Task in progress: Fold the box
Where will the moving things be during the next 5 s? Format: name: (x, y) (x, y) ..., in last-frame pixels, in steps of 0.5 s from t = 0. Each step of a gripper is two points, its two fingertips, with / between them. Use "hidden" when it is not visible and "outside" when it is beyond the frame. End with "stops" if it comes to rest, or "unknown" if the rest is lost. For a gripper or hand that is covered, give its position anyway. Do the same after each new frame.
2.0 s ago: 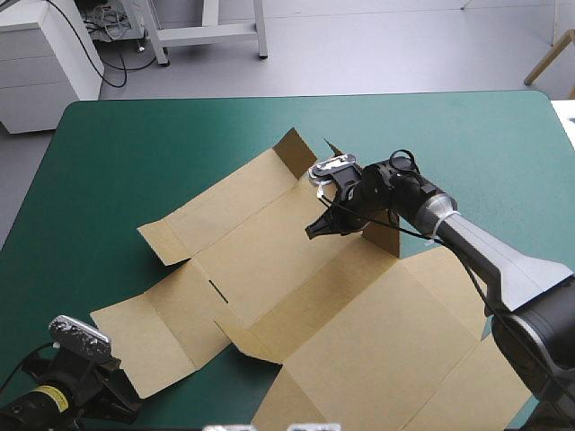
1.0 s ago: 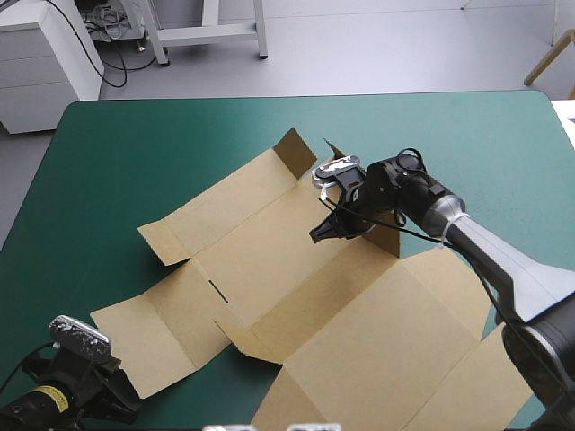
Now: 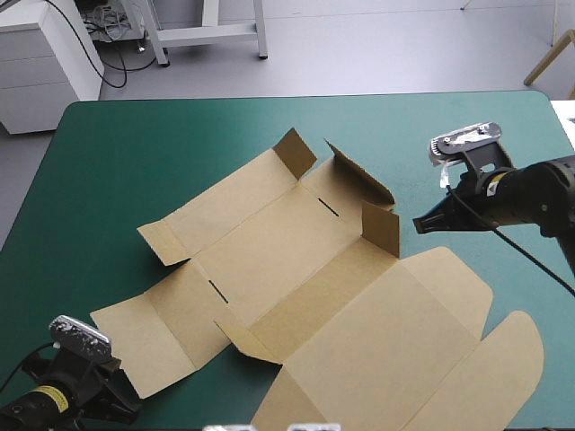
brown cardboard box: (323, 307) (323, 307) (323, 307) (323, 307) (323, 307) (323, 307) (323, 307) (324, 307) (328, 301) (314, 289) (273, 291)
left gripper: (117, 366)/(137, 408) (117, 366)/(137, 408) (117, 366)/(137, 408) (117, 366)/(137, 408) (117, 366)/(137, 408) (117, 366)/(137, 408) (116, 365)/(136, 408) (115, 364)/(135, 407) (110, 354)/(129, 401) (106, 347)/(125, 397) (107, 347)/(128, 396)
right gripper: (414, 221)/(418, 231) (421, 229)/(424, 239) (422, 230)/(430, 240) (414, 224)/(436, 237) (385, 207)/(404, 218) (369, 215)/(384, 227) (364, 225)/(381, 231) (368, 231)/(377, 233) (370, 228)/(377, 229) (349, 215)/(355, 214) (289, 211)/(291, 206)

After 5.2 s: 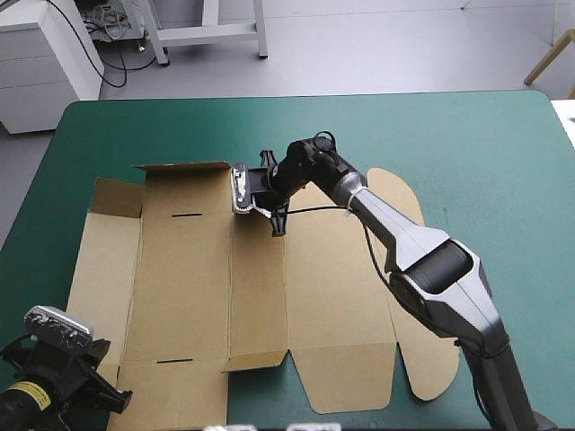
brown cardboard box: (256, 292) (261, 298) stops
left gripper: (107, 347)/(128, 395) (107, 347)/(128, 395) (107, 347)/(128, 397) (107, 351)/(128, 400) (112, 357)/(132, 406) (121, 350)/(140, 396) (133, 335)/(151, 374) (127, 305)/(141, 336) (92, 254)/(99, 272) (59, 211)/(60, 218) (45, 231)/(47, 241)
right gripper: (265, 209)/(265, 203) (267, 214)/(268, 204) (297, 206)/(303, 191) (397, 176)/(405, 175) (475, 244)/(478, 253) (481, 313)/(482, 323) (469, 333)/(471, 344) (460, 347)/(462, 358) (456, 350)/(458, 361) (453, 353)/(454, 364) (451, 355)/(454, 365)

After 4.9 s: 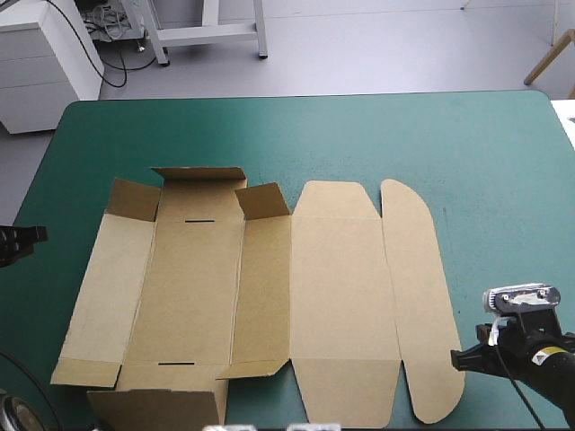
left gripper: (46, 230)/(47, 238) (40, 237)/(46, 254) (86, 274)/(73, 283) (122, 304)/(87, 321) (126, 320)/(112, 324) (105, 279)/(105, 289) (68, 230)/(68, 238) (58, 228)/(56, 237) (64, 238)/(51, 249) (75, 277)/(59, 286) (82, 309)/(61, 318)

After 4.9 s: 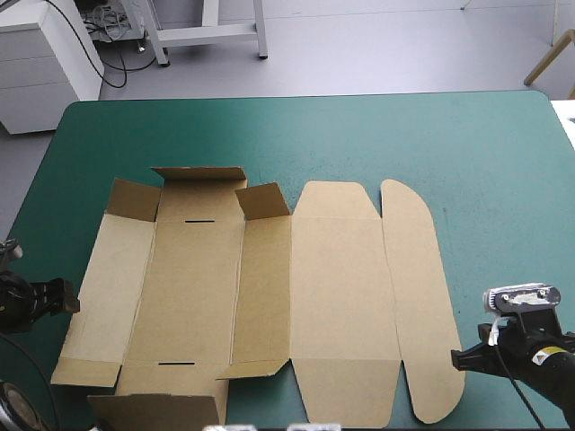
brown cardboard box: (263, 299) (263, 299) (264, 299) (270, 297) (273, 295) (278, 284) (298, 275) (332, 295) (320, 304) (323, 309) (323, 310)
left gripper: (79, 306)/(59, 314) (97, 323)/(71, 335) (117, 319)/(83, 332) (132, 316)/(102, 327) (132, 317)/(124, 322) (133, 283)/(129, 288) (174, 235)/(169, 238) (232, 201)/(229, 193) (263, 201)/(263, 191) (270, 206)/(270, 196) (270, 208)/(270, 198)
right gripper: (451, 355)/(454, 365) (452, 355)/(454, 365) (452, 355)/(454, 365) (451, 355)/(454, 365) (451, 355)/(454, 365) (451, 355)/(454, 365) (451, 355)/(454, 365) (451, 355)/(454, 365) (451, 354)/(454, 365) (452, 349)/(454, 363) (453, 334)/(453, 355)

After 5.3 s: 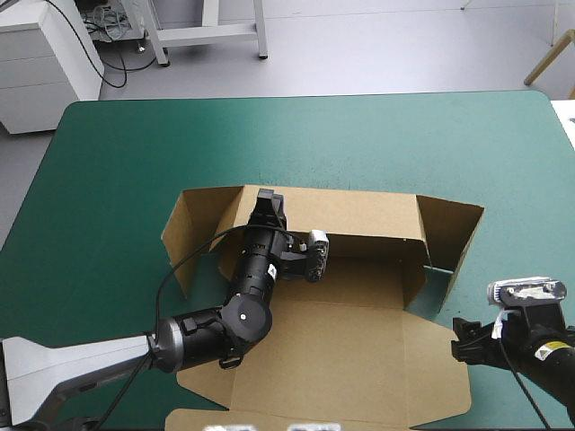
left gripper: (270, 209)/(270, 199) (268, 209)/(268, 199) (267, 209)/(267, 199) (265, 209)/(265, 199) (264, 209)/(264, 199) (263, 209)/(263, 199) (263, 209)/(263, 199) (263, 209)/(263, 199) (262, 209)/(262, 199) (261, 209)/(262, 199) (258, 208)/(266, 191)
right gripper: (455, 323)/(453, 350) (464, 226)/(471, 248) (451, 185)/(465, 200) (439, 200)/(453, 211) (425, 251)/(445, 266) (406, 283)/(428, 303) (394, 277)/(409, 300) (388, 270)/(403, 287) (385, 271)/(411, 269) (383, 271)/(419, 251) (383, 272)/(417, 252)

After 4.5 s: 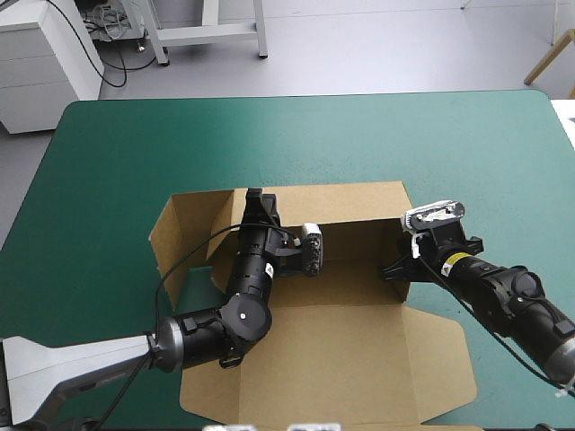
brown cardboard box: (314, 312) (313, 311) (313, 309) (318, 303) (321, 300) (322, 298) (323, 297) (323, 296) (323, 296) (332, 299) (334, 290)
left gripper: (261, 209)/(261, 199) (258, 208)/(266, 191) (256, 207)/(271, 184) (256, 197)/(278, 179) (219, 149)/(256, 145) (172, 170)/(192, 171) (124, 190)/(129, 196) (96, 194)/(97, 201) (94, 195)/(95, 202) (96, 197)/(97, 204) (104, 196)/(114, 211)
right gripper: (383, 271)/(419, 251) (383, 272)/(417, 252) (381, 268)/(414, 251) (372, 244)/(403, 236) (365, 219)/(395, 219) (364, 196)/(389, 201) (362, 174)/(383, 183) (369, 165)/(389, 175) (370, 197)/(395, 197) (376, 209)/(392, 205) (389, 196)/(401, 193)

